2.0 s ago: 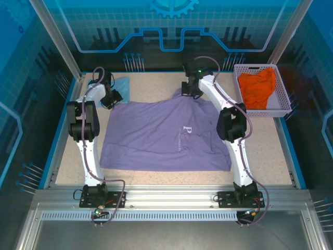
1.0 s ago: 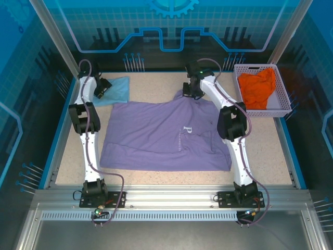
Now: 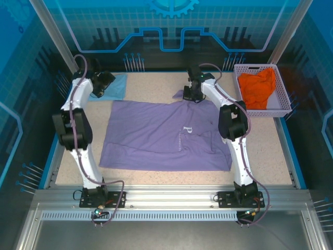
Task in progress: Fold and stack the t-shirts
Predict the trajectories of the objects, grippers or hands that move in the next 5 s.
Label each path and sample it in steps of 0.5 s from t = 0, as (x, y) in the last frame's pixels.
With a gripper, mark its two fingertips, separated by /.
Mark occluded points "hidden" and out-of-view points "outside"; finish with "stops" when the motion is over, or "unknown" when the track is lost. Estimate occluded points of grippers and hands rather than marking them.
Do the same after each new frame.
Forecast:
robot's left gripper: (103, 92)/(112, 81) (133, 138)/(142, 131) (130, 163)/(138, 156) (126, 164)/(136, 155) (119, 111)/(125, 105) (122, 97)/(128, 94) (127, 102)/(133, 100) (127, 102)/(133, 100) (128, 103)/(131, 102) (129, 103)/(129, 103) (130, 101)/(130, 101)
robot's right gripper: (187, 100)/(188, 100) (187, 99)/(187, 99) (190, 103)/(190, 103) (194, 107)/(194, 107) (194, 105)/(195, 106) (192, 104)/(193, 105) (192, 104)/(193, 105) (193, 104)/(193, 104) (193, 104)/(194, 104) (194, 103)/(197, 104) (197, 102)/(198, 102)

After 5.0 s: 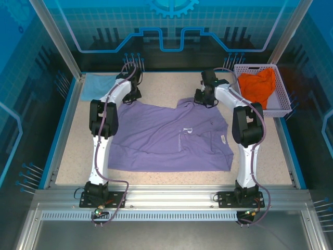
purple t-shirt: (168, 137) (168, 137) (167, 139) (166, 142) (166, 144) (166, 145) (166, 145) (166, 145) (170, 144) stops
robot's left gripper: (130, 101)/(130, 101) (127, 98)/(127, 98) (120, 106)/(120, 106) (119, 107)/(119, 107) (116, 122)/(116, 122) (102, 126)/(111, 121) (118, 118)/(122, 115) (111, 118)/(116, 116) (104, 115)/(112, 111) (129, 118)/(138, 111) (185, 131)/(192, 127)
robot's right gripper: (197, 102)/(198, 102) (203, 97)/(203, 97) (215, 116)/(215, 116) (222, 124)/(222, 124) (220, 138)/(220, 138) (221, 144)/(229, 148) (210, 116)/(213, 117) (214, 118)/(218, 120) (215, 115)/(224, 120) (213, 127)/(222, 132) (207, 139)/(215, 144)

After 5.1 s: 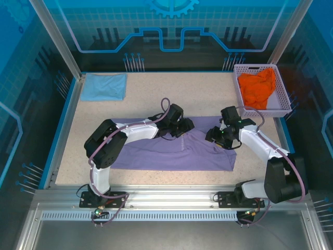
robot's left gripper: (186, 132)/(192, 127) (186, 131)/(194, 128) (185, 131)/(193, 128) (188, 134)/(193, 130) (198, 139)/(201, 135) (198, 136)/(201, 132) (199, 133)/(199, 132) (199, 131)/(199, 131) (196, 140)/(199, 138) (182, 149)/(187, 145) (192, 149)/(195, 147)
robot's right gripper: (208, 140)/(216, 144) (208, 142)/(214, 145) (209, 137)/(209, 137) (205, 129)/(205, 129) (204, 126)/(204, 126) (204, 125)/(204, 125) (204, 126)/(205, 126) (208, 125)/(208, 125) (208, 131)/(210, 132) (217, 141)/(223, 146) (220, 141)/(224, 146)

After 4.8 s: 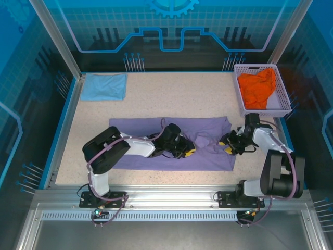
robot's left gripper: (193, 152)/(195, 150) (193, 147)/(196, 144) (194, 146)/(194, 146) (191, 149)/(192, 148) (196, 145)/(197, 145) (190, 147)/(190, 147) (194, 145)/(194, 145) (197, 145)/(198, 145) stops
robot's right gripper: (220, 144)/(225, 149) (219, 139)/(222, 145) (217, 139)/(220, 143) stops

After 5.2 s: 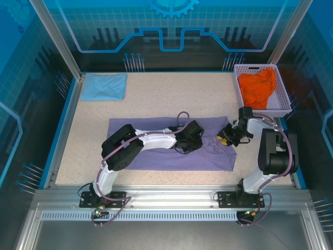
robot's left gripper: (198, 146)/(198, 146) (198, 146)/(198, 146) (197, 146)/(197, 145) (195, 142)/(195, 142) (195, 140)/(195, 140) (188, 141)/(189, 141) (184, 149)/(186, 149) (168, 138)/(174, 136) (136, 126)/(139, 124) (121, 128)/(125, 123) (141, 115)/(149, 109)
robot's right gripper: (218, 138)/(220, 141) (217, 140)/(219, 142) (218, 141)/(218, 141) (219, 138)/(219, 138) (220, 134)/(220, 134) (219, 142)/(219, 142) (216, 152)/(219, 154) (218, 139)/(223, 143) (217, 125)/(221, 127) (214, 113)/(221, 118) (206, 115)/(213, 118)

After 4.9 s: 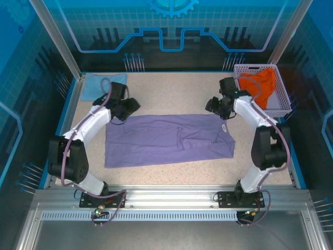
robot's left gripper: (128, 115)/(137, 108) (178, 142)/(187, 139) (177, 146)/(185, 143) (177, 145)/(182, 143) (173, 145)/(179, 143) (174, 147)/(178, 146) (175, 148)/(179, 146) (178, 146)/(182, 145) (179, 146)/(179, 146) (176, 144)/(177, 144) (174, 145)/(174, 145)
robot's right gripper: (208, 110)/(216, 114) (203, 137)/(212, 139) (202, 137)/(210, 139) (202, 142)/(209, 144) (202, 144)/(208, 145) (202, 145)/(208, 147) (202, 145)/(208, 147) (202, 146)/(208, 147) (204, 146)/(207, 147) (203, 148)/(204, 148) (202, 151)/(204, 152)

